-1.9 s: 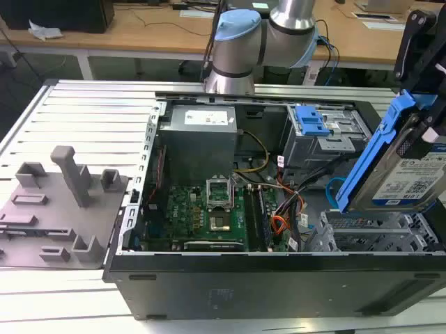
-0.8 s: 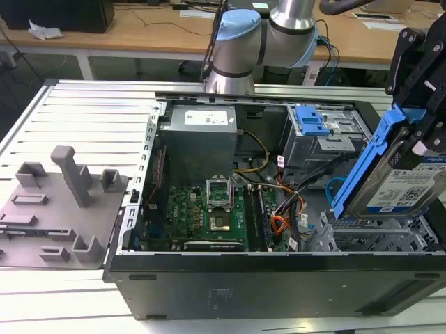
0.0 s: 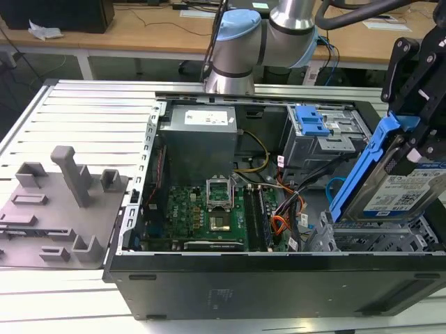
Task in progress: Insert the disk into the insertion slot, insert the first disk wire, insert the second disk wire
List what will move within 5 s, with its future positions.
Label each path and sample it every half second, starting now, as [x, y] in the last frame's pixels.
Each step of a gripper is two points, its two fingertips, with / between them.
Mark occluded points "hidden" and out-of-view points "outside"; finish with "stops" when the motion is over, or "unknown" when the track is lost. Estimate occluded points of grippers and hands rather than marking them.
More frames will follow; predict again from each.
hard disk in blue caddy: [400, 174] [397, 178] [394, 182] [397, 181] [398, 180] [396, 183] [394, 185] [392, 187] [391, 187] [390, 188] [388, 192]
gripper: [385, 147]/[398, 165] [383, 151]/[395, 169] [380, 156]/[391, 174] [384, 153]/[396, 170] [382, 153]/[393, 170] [378, 156]/[389, 173] [375, 160]/[386, 177] [375, 160]/[385, 177] [375, 160]/[385, 177] [373, 163]/[382, 180] [371, 166]/[380, 183]

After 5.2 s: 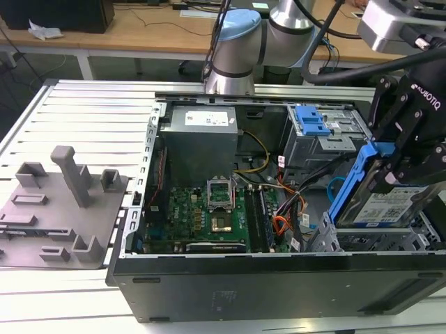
hard disk in blue caddy: [387, 193] [385, 195] [384, 197] [383, 198] [381, 201] [376, 208] [367, 223] [360, 235] stops
gripper: [371, 167]/[380, 183] [369, 168]/[378, 185] [368, 170]/[377, 187] [367, 172]/[376, 189] [365, 174]/[374, 191] [364, 177]/[372, 194] [362, 179]/[371, 195] [361, 177]/[372, 198] [364, 183]/[368, 192] [366, 187]/[366, 188] [366, 187]/[366, 188]

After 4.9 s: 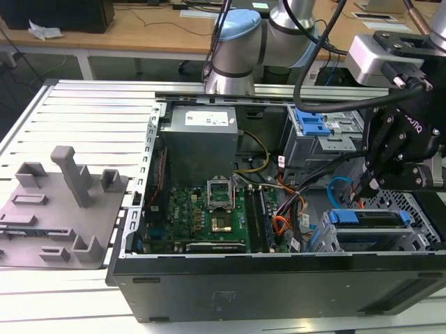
gripper: [366, 187]/[366, 188] [370, 187]/[371, 187] [374, 189]/[374, 189] [367, 198]/[367, 198] [364, 201]/[365, 201] [364, 201]/[364, 201] [364, 201]/[364, 201] [368, 201]/[368, 201] [380, 199]/[380, 200] [377, 187]/[377, 187] [373, 173]/[373, 173]

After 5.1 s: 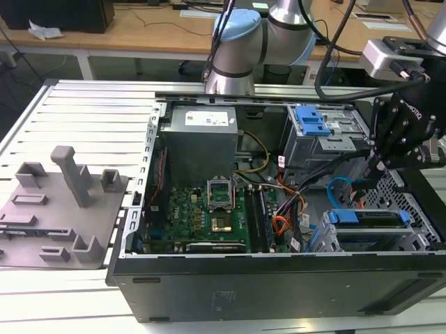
red-orange disk power wire with black plug: [360, 192] [360, 192] [360, 192] [360, 192] [359, 191] [362, 194] [366, 198] [371, 202] stops
gripper: [372, 171]/[372, 171] [370, 168]/[373, 174] [368, 167]/[373, 177] [366, 173]/[371, 183] [368, 176]/[370, 179] [369, 178]/[370, 181] [380, 195]/[382, 198] [386, 199]/[388, 203] stops

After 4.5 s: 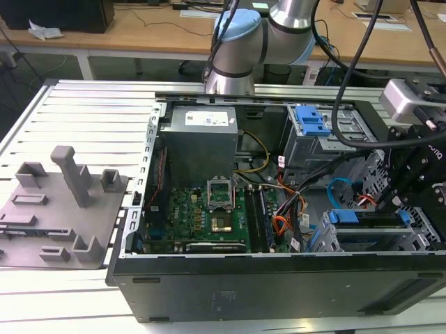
gripper: [385, 198]/[386, 202] [384, 199]/[386, 202] [385, 200]/[387, 204] [386, 200]/[388, 203] [385, 201]/[387, 205] [386, 204]/[387, 207] [385, 204]/[387, 207] [392, 192]/[397, 200] [401, 187]/[401, 187] [385, 187]/[386, 187] [385, 187]/[385, 187]

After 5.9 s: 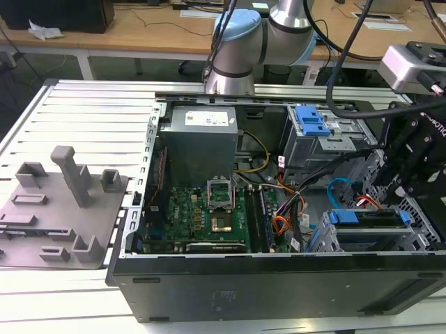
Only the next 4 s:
gripper: [381, 180]/[389, 195] [372, 166]/[380, 180] [370, 162]/[378, 176] [370, 162]/[377, 175] [370, 162]/[378, 176] [367, 158]/[376, 172] [367, 162]/[377, 175] [360, 167]/[369, 180] [352, 174]/[361, 187]

